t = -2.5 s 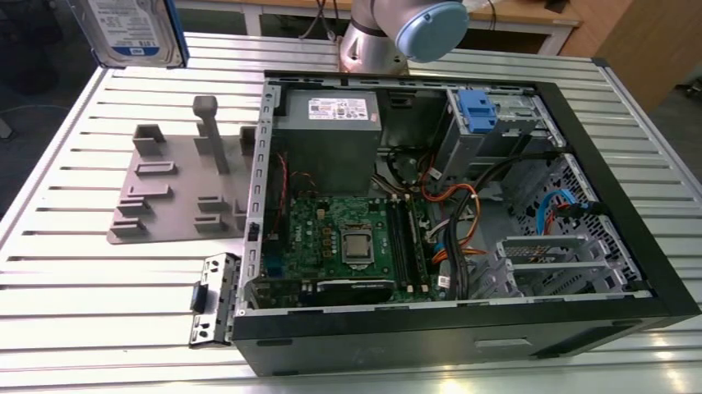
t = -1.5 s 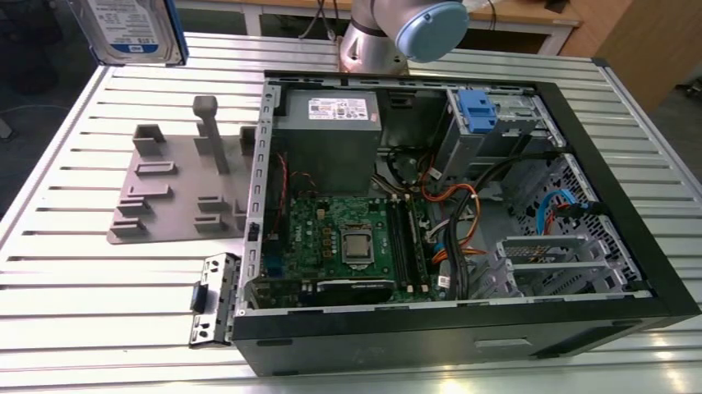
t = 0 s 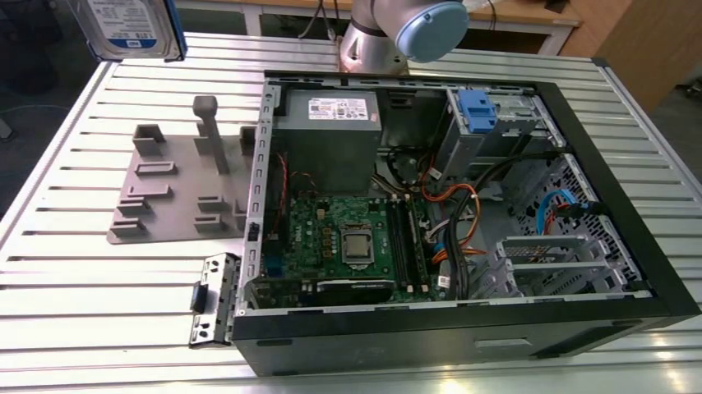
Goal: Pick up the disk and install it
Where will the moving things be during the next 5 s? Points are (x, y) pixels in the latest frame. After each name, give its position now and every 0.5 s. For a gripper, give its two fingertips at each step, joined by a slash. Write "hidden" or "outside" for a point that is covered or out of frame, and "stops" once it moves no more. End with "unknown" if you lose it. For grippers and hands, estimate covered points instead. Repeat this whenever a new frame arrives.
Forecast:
hard disk in blue caddy: (124, 19) (124, 17) (124, 16) (123, 14) (123, 13) (122, 11) (122, 9) (123, 9) (128, 9) (134, 10) (142, 11)

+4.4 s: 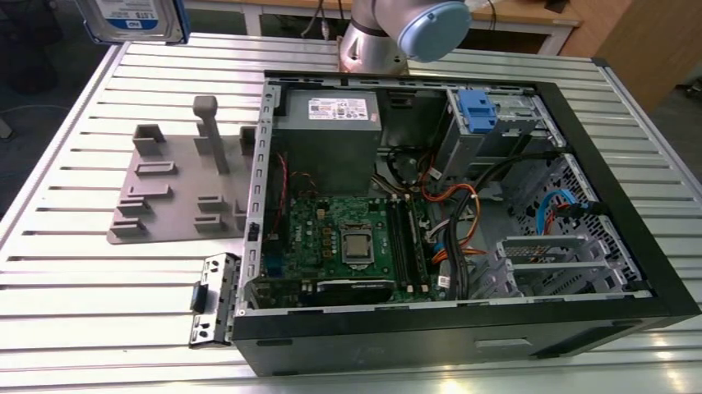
hard disk in blue caddy: (133, 10) (140, 11) (148, 11) (154, 12) (161, 12) (169, 13) (176, 13) (183, 13) (193, 14) (201, 14) (209, 15)

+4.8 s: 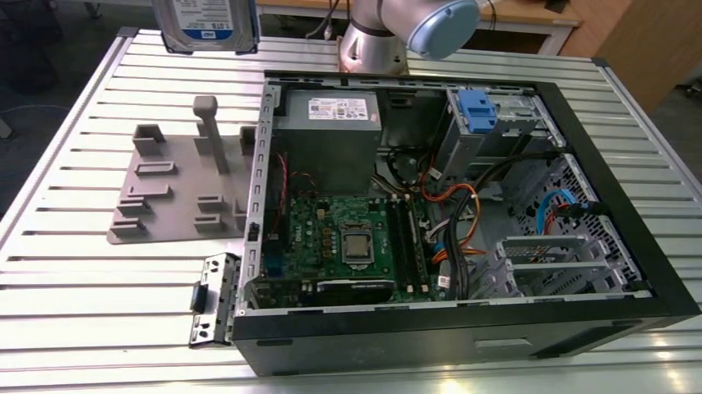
hard disk in blue caddy: (206, 14) (213, 15) (220, 15) (228, 15) (236, 16) (244, 16) (252, 16) (260, 17) (270, 17) (278, 17) (286, 18)

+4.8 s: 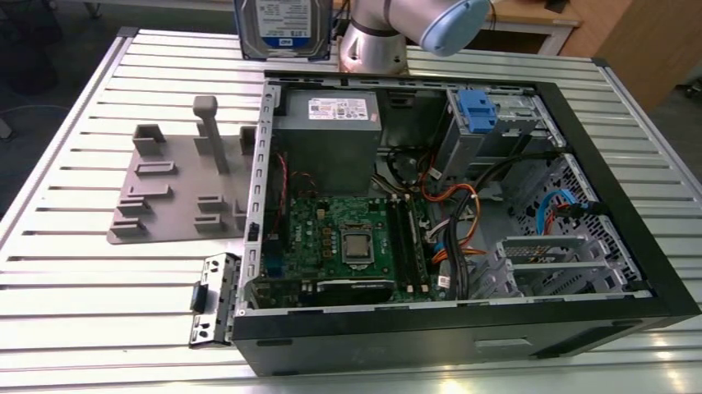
hard disk in blue caddy: (283, 17) (292, 18) (300, 18) (308, 19) (315, 19) (322, 19) (330, 20) (338, 20) (347, 20) (354, 20) (362, 21)

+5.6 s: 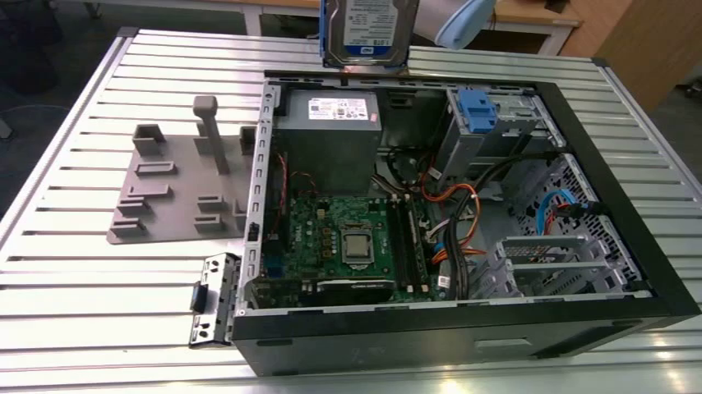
hard disk in blue caddy: (371, 22) (376, 23) (380, 25) (384, 28) (388, 32) (391, 36) (394, 41) (397, 43) (399, 47) (401, 50) (404, 53)
gripper: outside outside outside outside outside/(374, 7) (373, 1)/(377, 14) (375, 5)/(380, 19) (378, 10)/(382, 24) (380, 14)/(385, 28) (383, 18)/(387, 33) (385, 21)/(390, 36)

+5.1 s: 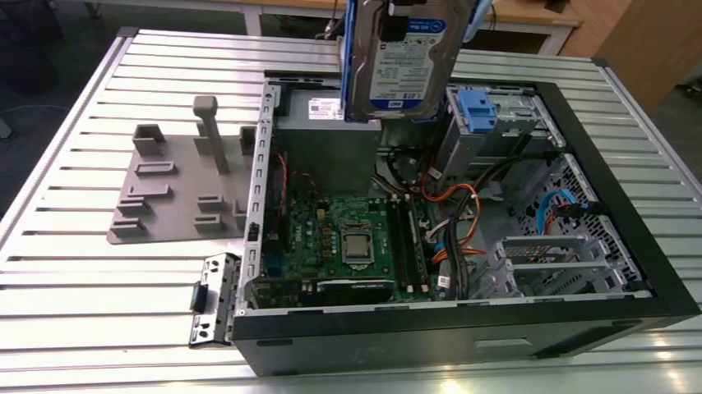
hard disk in blue caddy: (405, 54) (407, 56) (409, 59) (411, 62) (413, 64) (415, 67) (417, 69) (419, 72) (421, 75) (424, 78) (426, 80)
gripper: (385, 21)/(390, 37) (387, 24)/(392, 40) (390, 27)/(395, 43) (392, 31)/(397, 47) (394, 34)/(399, 50) (396, 37)/(401, 53) (397, 39)/(403, 56) (399, 42)/(405, 59) (401, 44)/(407, 62) (403, 47)/(409, 65) (405, 49)/(411, 68)

